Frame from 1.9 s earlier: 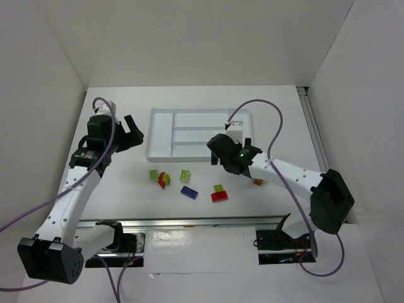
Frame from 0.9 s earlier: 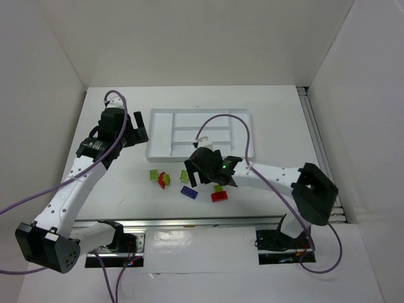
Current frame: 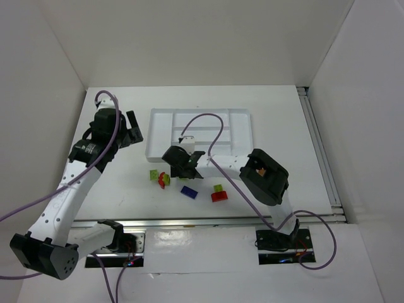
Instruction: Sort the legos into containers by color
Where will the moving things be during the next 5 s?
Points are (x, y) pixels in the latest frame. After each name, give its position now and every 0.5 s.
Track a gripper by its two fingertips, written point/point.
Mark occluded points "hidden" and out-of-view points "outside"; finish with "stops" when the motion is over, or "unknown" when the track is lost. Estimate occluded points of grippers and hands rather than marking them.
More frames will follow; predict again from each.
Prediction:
light green rectangular brick: (185, 176) (185, 177) hidden (215, 119) (220, 119) hidden (221, 119) stops
robot's left gripper: (115, 138)/(138, 132) (117, 140)/(139, 134) (118, 140)/(140, 135) (120, 141)/(143, 136) (125, 145)/(147, 141) (127, 145)/(149, 141) (132, 149)/(153, 146) (134, 149)/(155, 146) (138, 151)/(158, 149) (136, 150)/(157, 148) (131, 151)/(152, 148)
robot's right gripper: (176, 172)/(190, 171) (179, 173)/(186, 173) (189, 156)/(197, 156) (212, 119)/(220, 120) (210, 109)/(224, 112) (217, 116)/(234, 120) (209, 187)/(229, 181) (211, 191)/(227, 186) (213, 187)/(220, 185) (196, 173)/(203, 171) (188, 142)/(195, 141)

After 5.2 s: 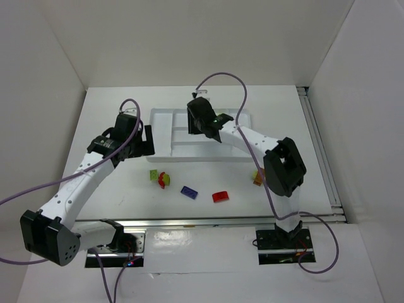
robot's right gripper: (191, 127)/(198, 127) (198, 131)/(213, 131) (208, 146)/(226, 145) (219, 203)/(237, 200) (214, 200)/(234, 195) (211, 192)/(225, 188) (212, 200)/(229, 194) (209, 194)/(225, 187) (211, 195)/(226, 189) (217, 194)/(224, 191) (204, 147)/(212, 145)

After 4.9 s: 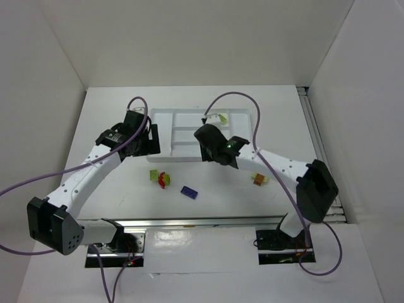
dark blue brick: (189, 192) (189, 192) (189, 192) hidden hidden (197, 188) (236, 150) (239, 136) (236, 133) stops
robot's left gripper: (135, 151)/(156, 149) (135, 154)/(156, 150) (135, 158)/(156, 154) (130, 164)/(150, 159) (123, 161)/(144, 155) (125, 160)/(145, 154) (129, 157)/(149, 153) (132, 157)/(152, 154) (132, 163)/(152, 159) (116, 150)/(136, 142) (118, 149)/(138, 142)
robot's right gripper: (206, 154)/(214, 152) (198, 147)/(213, 144) (212, 145)/(226, 144) (187, 209)/(202, 195) (183, 194)/(197, 182) (189, 188)/(195, 184) (236, 141)/(244, 142) (237, 129)/(250, 131) (212, 132)/(228, 131) (177, 193)/(189, 178) (168, 188)/(176, 176)

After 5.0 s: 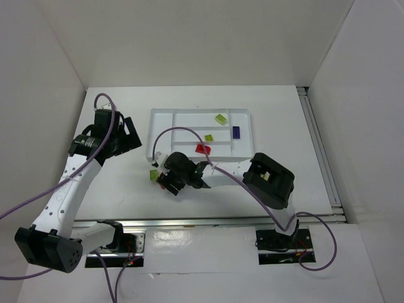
small red brick: (162, 180) (161, 179) (160, 178) (164, 176) (181, 166) (183, 164) (184, 162) (186, 160) (185, 151) (184, 144) (186, 147)
robot's left gripper: (118, 149)/(138, 142) (120, 149)/(140, 142) (120, 150)/(140, 143) (124, 151)/(144, 145) (163, 166)/(176, 163) (181, 163)/(189, 160) (185, 162)/(189, 159) (184, 159)/(186, 157) (175, 144)/(179, 142) (181, 143)/(187, 141) (177, 149)/(194, 144)
robot's right gripper: (168, 188)/(176, 176) (166, 182)/(171, 174) (163, 182)/(168, 171) (170, 182)/(174, 176) (184, 170)/(190, 164) (187, 168)/(193, 162) (188, 168)/(194, 161) (189, 168)/(195, 161) (202, 162)/(210, 158) (222, 147)/(231, 146) (223, 147)/(232, 146)

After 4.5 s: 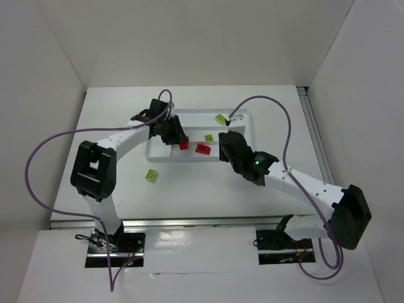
small red brick: (184, 143) (186, 147) (188, 150) stops
light green brick: (151, 175) (151, 175) (151, 175) (151, 175) (151, 175) (151, 175) (152, 175) (155, 175) (156, 173) (158, 174) (188, 131)
robot's left gripper: (181, 143)/(187, 141) (177, 149)/(194, 144) (158, 131)/(175, 124) (132, 154)/(149, 146) (130, 157)/(149, 150) (139, 163)/(159, 160) (140, 178)/(159, 175) (150, 177)/(162, 176) (150, 176)/(166, 174) (153, 175)/(160, 174) (185, 133)/(192, 132)
robot's right gripper: (222, 147)/(231, 146) (223, 147)/(232, 146) (204, 140)/(212, 139) (193, 134)/(200, 132) (185, 129)/(201, 127) (194, 127)/(213, 125) (212, 133)/(232, 132) (216, 137)/(234, 136) (218, 138)/(236, 137) (221, 138)/(238, 137) (236, 137)/(255, 139)

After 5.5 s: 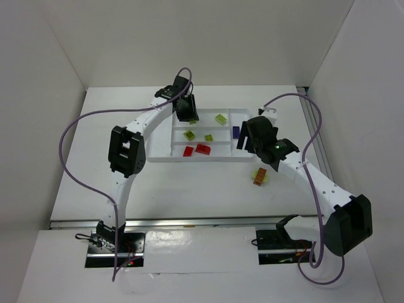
orange and pale green brick stack: (260, 177) (260, 177) (260, 177) (260, 177) (260, 177) (256, 174) (249, 168) (241, 162) (234, 162) (227, 164) (223, 165)
robot's left gripper: (191, 121)/(197, 120) (196, 121)/(202, 119) (195, 121)/(207, 118) (195, 116)/(210, 114) (190, 107)/(207, 107) (189, 109)/(206, 109) (190, 111)/(206, 110) (198, 149)/(208, 151) (210, 154)/(213, 157) (215, 153)/(214, 156) (216, 168)/(215, 165)
robot's right gripper: (242, 142)/(261, 145) (242, 148)/(260, 152) (246, 161)/(263, 169) (257, 163)/(271, 171) (255, 168)/(266, 174) (256, 170)/(264, 174) (256, 170)/(262, 173) (242, 156)/(248, 158) (230, 155)/(234, 156) (228, 159)/(230, 159) (226, 159)/(228, 159)

